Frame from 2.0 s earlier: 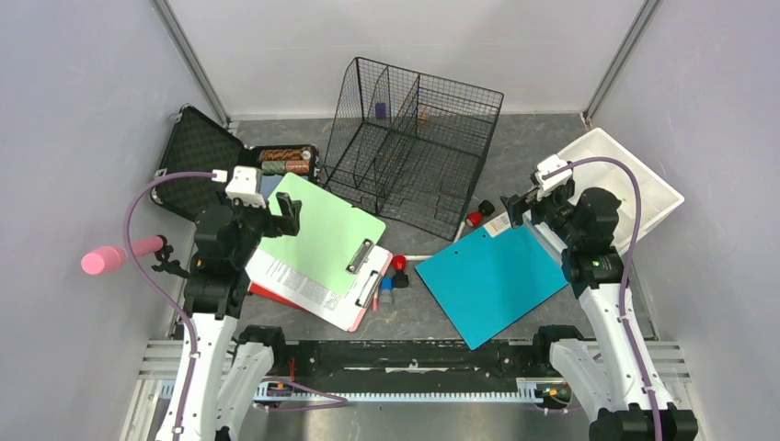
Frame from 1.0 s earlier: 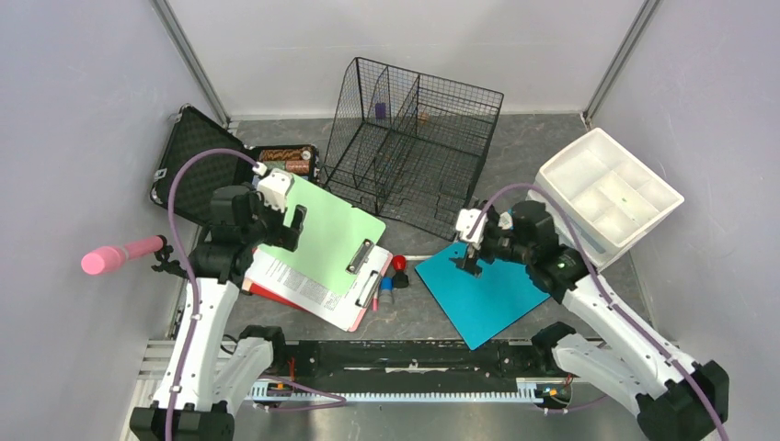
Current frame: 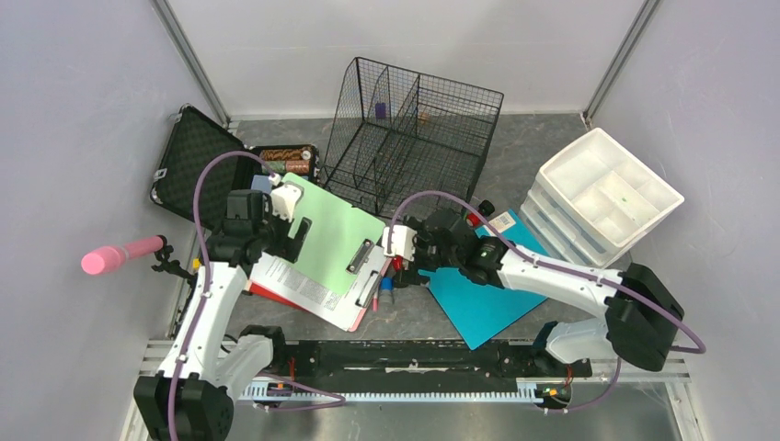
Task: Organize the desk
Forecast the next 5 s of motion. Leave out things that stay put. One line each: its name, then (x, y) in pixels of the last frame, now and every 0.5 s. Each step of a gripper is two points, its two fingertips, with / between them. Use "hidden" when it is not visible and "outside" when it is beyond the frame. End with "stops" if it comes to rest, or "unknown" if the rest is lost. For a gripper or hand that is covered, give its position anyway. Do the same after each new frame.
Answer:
light green clipboard: (317, 233) (317, 233) (317, 233) (317, 233) (316, 233) (312, 233) (310, 234) (308, 235) (306, 235) (304, 233) (311, 217)
robot's left gripper: (268, 230)/(300, 245) (262, 215)/(296, 225) (265, 216)/(299, 226) (273, 215)/(306, 228) (277, 215)/(310, 228) (275, 228)/(304, 243) (275, 233)/(303, 250) (277, 233)/(304, 251) (276, 234)/(304, 252) (277, 232)/(305, 251) (276, 208)/(307, 227)
robot's right gripper: (401, 272)/(406, 236) (378, 276)/(391, 245) (370, 267)/(388, 244) (362, 257)/(380, 237) (361, 256)/(380, 239) (360, 250)/(379, 235) (357, 246)/(375, 233) (357, 242)/(369, 231) (358, 241)/(361, 238) (360, 242)/(360, 242) (367, 230)/(367, 230)

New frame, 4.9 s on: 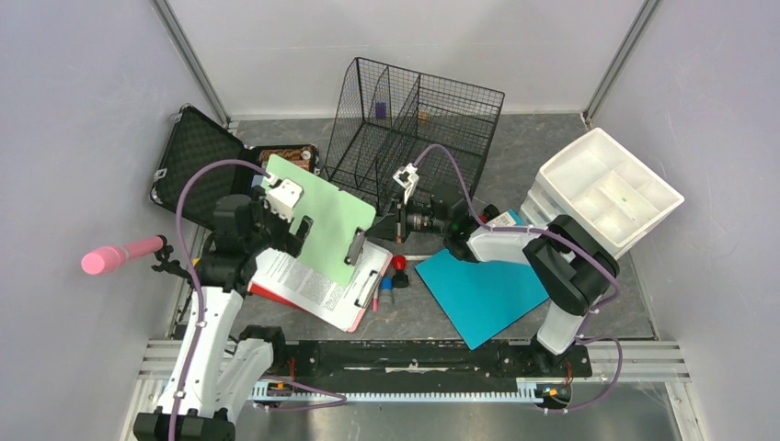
light green clipboard: (310, 219) (325, 203) (328, 202) (329, 205) (329, 208) (329, 210) (329, 212) (330, 215) (338, 215) (364, 205) (401, 163)
robot's left gripper: (276, 211)/(307, 230) (277, 196)/(310, 213) (297, 147)/(321, 181) (346, 156)/(348, 196) (346, 170)/(339, 202) (337, 190)/(334, 200) (329, 206)/(329, 206) (318, 210)/(318, 210) (334, 211)/(334, 211) (345, 153)/(353, 194) (314, 111)/(349, 138)
robot's right gripper: (366, 231)/(366, 231) (380, 220)/(380, 220) (386, 222)/(386, 222) (383, 226)/(383, 226) (383, 228)/(383, 228) (383, 227)/(383, 227) (380, 234)/(386, 220) (377, 236)/(386, 203) (374, 233)/(375, 226) (404, 215)/(404, 212) (437, 173)/(438, 171)

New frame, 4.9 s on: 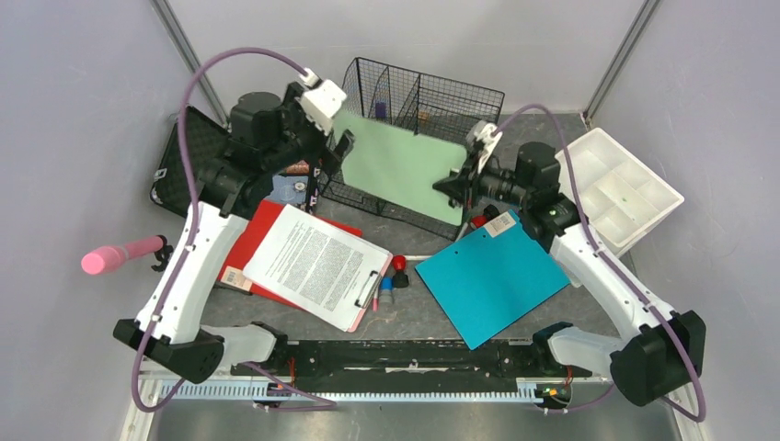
light green clipboard: (400, 166) (414, 145) (429, 124) (437, 106) (414, 102) (405, 120) (409, 157) (414, 193) (421, 198) (440, 175) (458, 146)
robot's left gripper: (320, 116)/(352, 145) (327, 135)/(361, 144) (383, 145)/(401, 148) (421, 145)/(422, 145) (408, 143)/(408, 143) (382, 164)/(382, 164) (380, 192)/(380, 192) (379, 214)/(379, 214) (381, 214)/(381, 214) (367, 172)/(380, 191) (363, 178)/(378, 181)
robot's right gripper: (434, 183)/(436, 181) (452, 139)/(452, 138) (468, 145)/(468, 144) (474, 150)/(474, 149) (489, 150)/(492, 146) (492, 137)/(506, 127) (453, 171)/(465, 149) (446, 184)/(453, 164) (444, 193)/(444, 193) (464, 172)/(464, 172) (481, 147)/(481, 147)

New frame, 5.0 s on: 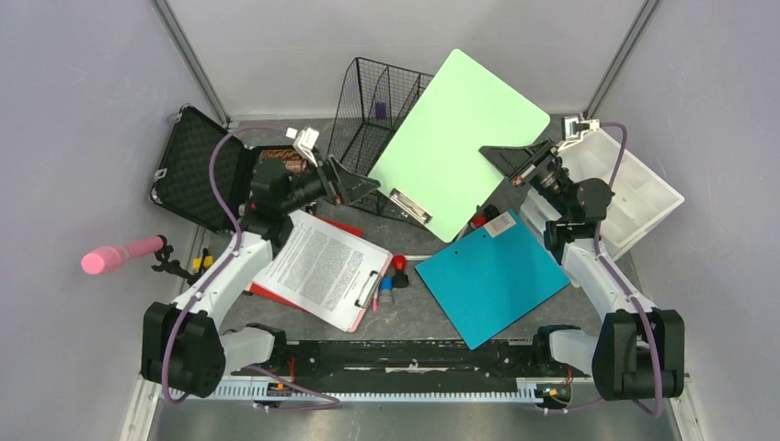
light green clipboard: (458, 145) (458, 145) (457, 149) (443, 164) (426, 219) (391, 254) (381, 259) (378, 257) (378, 247) (378, 240) (378, 239)
robot's left gripper: (365, 180)/(379, 183) (396, 185)/(404, 196) (411, 183)/(412, 185) (398, 190)/(398, 190) (380, 234)/(380, 235) (348, 258)/(349, 259) (342, 259)/(343, 259) (339, 256)/(340, 256) (340, 246)/(341, 246) (336, 244)/(337, 244) (325, 237)/(326, 237)
robot's right gripper: (482, 147)/(482, 147) (486, 145)/(486, 145) (486, 150)/(486, 150) (500, 147)/(503, 149) (506, 132)/(526, 125) (486, 132)/(512, 114) (478, 103)/(507, 83) (475, 105)/(499, 86) (493, 93)/(500, 88) (505, 96)/(505, 96) (508, 111)/(508, 111)

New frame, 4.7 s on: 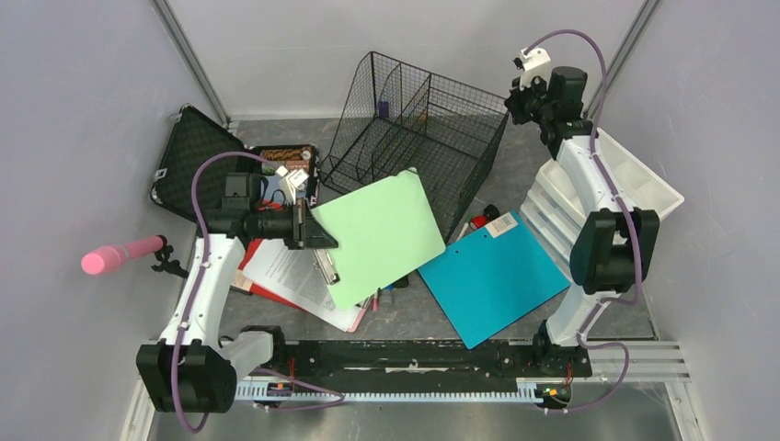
robot's left gripper: (336, 243)/(336, 243) (324, 238)/(325, 237) (331, 248)/(331, 247) (332, 248)/(332, 248) (332, 249)/(332, 248) (336, 259)/(336, 259) (335, 261)/(335, 260) (336, 263)/(335, 262) (335, 264)/(335, 263) (335, 259)/(335, 258) (334, 257)/(334, 256)
robot's right gripper: (507, 101)/(507, 101) (508, 120)/(508, 120) (505, 141)/(505, 141) (508, 140)/(508, 140) (509, 144)/(509, 144) (508, 148)/(508, 148) stops

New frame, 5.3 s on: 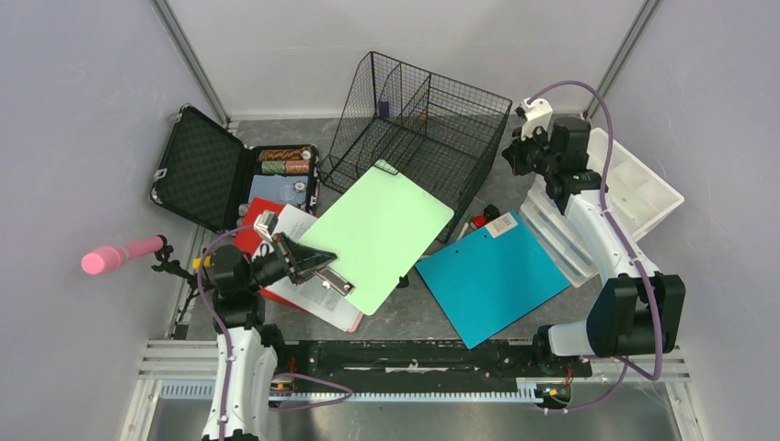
robot's right gripper: (504, 151)/(504, 151) (503, 151)/(503, 151) (503, 151)/(503, 151) (503, 150)/(503, 150) (502, 150)/(502, 150) (500, 154)/(500, 154) (502, 176)/(502, 176) (463, 252)/(463, 252) (439, 258)/(439, 258) (436, 239)/(436, 239) (437, 235)/(437, 235)

